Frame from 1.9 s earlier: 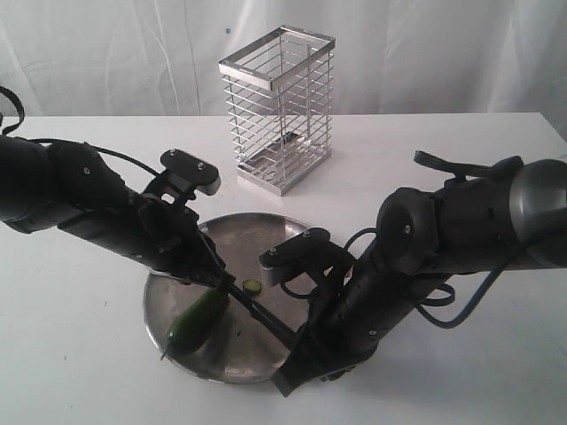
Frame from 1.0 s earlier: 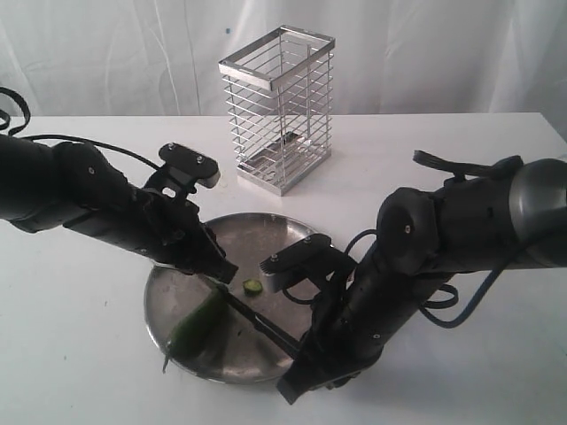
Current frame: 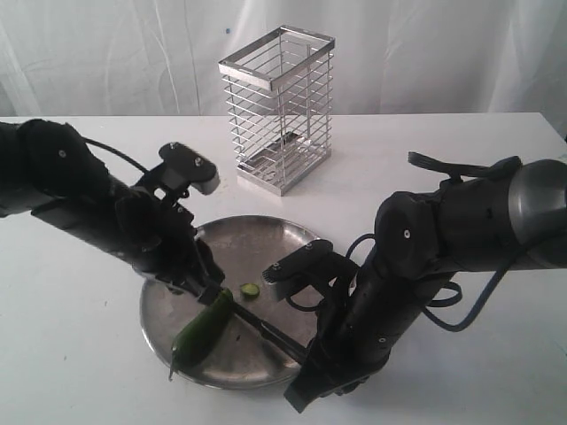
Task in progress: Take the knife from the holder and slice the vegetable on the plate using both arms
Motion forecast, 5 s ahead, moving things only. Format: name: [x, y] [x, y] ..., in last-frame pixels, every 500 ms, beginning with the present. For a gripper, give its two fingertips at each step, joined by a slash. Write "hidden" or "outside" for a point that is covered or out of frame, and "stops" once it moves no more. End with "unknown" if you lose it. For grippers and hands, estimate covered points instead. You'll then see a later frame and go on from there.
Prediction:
black knife: [260, 324] [258, 322] [264, 315] [276, 307] [266, 297] [260, 292] [259, 291] [257, 290] [252, 290] stops
green cucumber: [202, 330] [204, 329] [210, 313] [218, 307] [213, 313] [209, 315] [207, 316] [204, 316] stops
cucumber slice: [250, 290] [250, 290] [252, 289] [264, 282] stops
robot's left gripper: [205, 264]/[228, 278] [189, 309]/[216, 328] [188, 316]/[215, 334] [188, 315]/[216, 332] [209, 259]/[238, 274] [206, 271]/[235, 287] stops
robot's right gripper: [314, 392]/[326, 380] [314, 392]/[327, 380] [323, 390]/[335, 378] [338, 386]/[350, 374] [326, 388]/[340, 377] [297, 350]/[310, 340] [309, 338]/[319, 324] [302, 335]/[312, 321] [300, 338]/[310, 325] stops

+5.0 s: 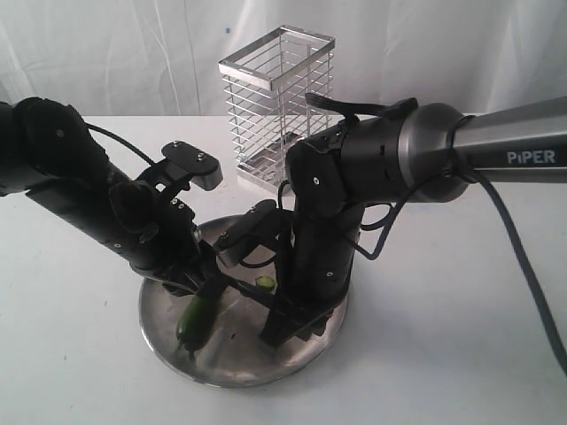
robot's left gripper: [204, 272]/[232, 288] [204, 272]/[232, 288] [204, 272]/[232, 288] [202, 261]/[230, 278] [205, 254]/[231, 270] [200, 269]/[233, 280] [202, 272]/[236, 281] [201, 247]/[235, 247] [198, 256]/[241, 258] [192, 266]/[236, 270] [195, 270]/[239, 273]
robot's right gripper: [297, 339]/[306, 325] [313, 334]/[321, 320] [316, 329]/[323, 315] [316, 347]/[324, 332] [316, 347]/[324, 332] [317, 345]/[324, 331] [317, 342]/[325, 327] [313, 344]/[321, 330] stops

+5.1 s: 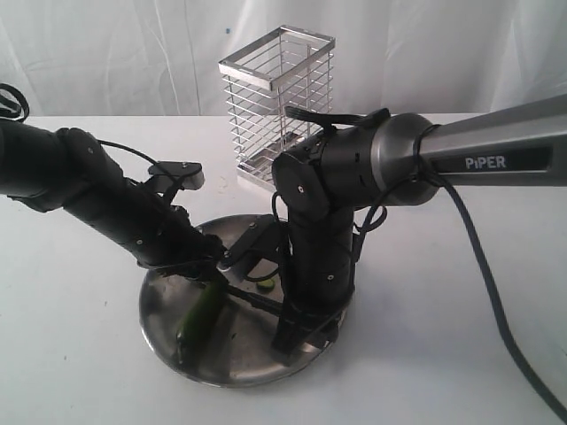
black knife: [248, 297] [253, 306] [255, 309] [257, 311] [268, 319] [273, 328] [267, 322] [261, 316] [256, 310] [250, 309] [242, 315]
green cucumber: [201, 322] [204, 329] [205, 331] [205, 331] [207, 336] [192, 331] [191, 332] [190, 332] [190, 333] [186, 331] [181, 330]
round steel plate: [244, 301] [244, 301] [244, 301] [244, 301] [244, 301] [235, 299] [235, 299] [235, 299] [235, 299] [233, 299] [230, 300]
robot's left gripper: [195, 275]/[238, 278] [196, 270]/[238, 276] [177, 298]/[220, 308] [189, 322]/[233, 335] [185, 317]/[229, 329] [173, 309]/[217, 316] [175, 309]/[216, 312] [175, 309]/[216, 312] [180, 292]/[221, 295] [175, 267]/[216, 273] [176, 278]/[216, 282]
robot's right gripper: [314, 346]/[321, 331] [322, 356]/[330, 341] [326, 363]/[334, 348] [327, 364]/[335, 349] [353, 376]/[360, 361] [365, 400]/[373, 383] [350, 379]/[357, 362] [343, 363]/[348, 346] [339, 359]/[345, 342] [334, 356]/[340, 340] [325, 369]/[331, 352]

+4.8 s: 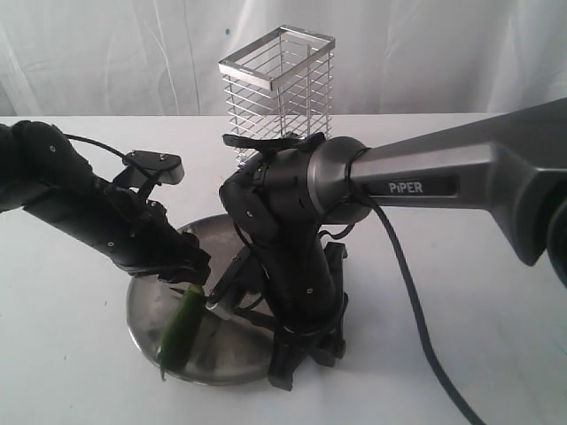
black knife: [243, 313] [241, 316] [248, 308] [255, 299] [258, 289] [243, 274] [229, 260] [226, 266] [227, 277] stops
robot's left gripper: [175, 268]/[216, 274] [176, 285]/[216, 289] [178, 296]/[218, 300] [180, 290]/[220, 294] [179, 245]/[219, 251] [164, 228]/[206, 236] [124, 243]/[172, 247] [95, 231]/[145, 235] [51, 286]/[60, 287] [37, 329]/[40, 331] [37, 330]/[40, 331]
robot's right gripper: [326, 368]/[332, 351] [324, 370]/[330, 353] [327, 369]/[332, 352] [347, 339]/[351, 322] [348, 339]/[353, 323] [316, 336]/[326, 322] [246, 327]/[260, 321] [227, 291]/[255, 280] [253, 267]/[254, 267] [421, 221]/[421, 221] [507, 293]/[507, 293]

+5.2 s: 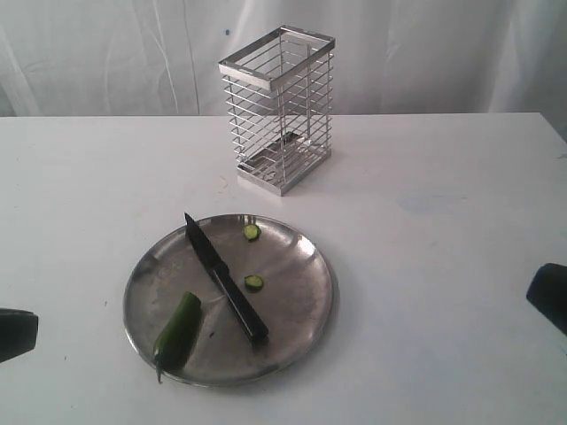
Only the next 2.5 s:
robot's left gripper: [37, 330]/[40, 331] [37, 330]/[40, 331] [37, 330]/[40, 331] [36, 327]/[39, 328] outside outside
robot's right gripper: [533, 291]/[533, 291] outside [565, 337]/[565, 337] stops

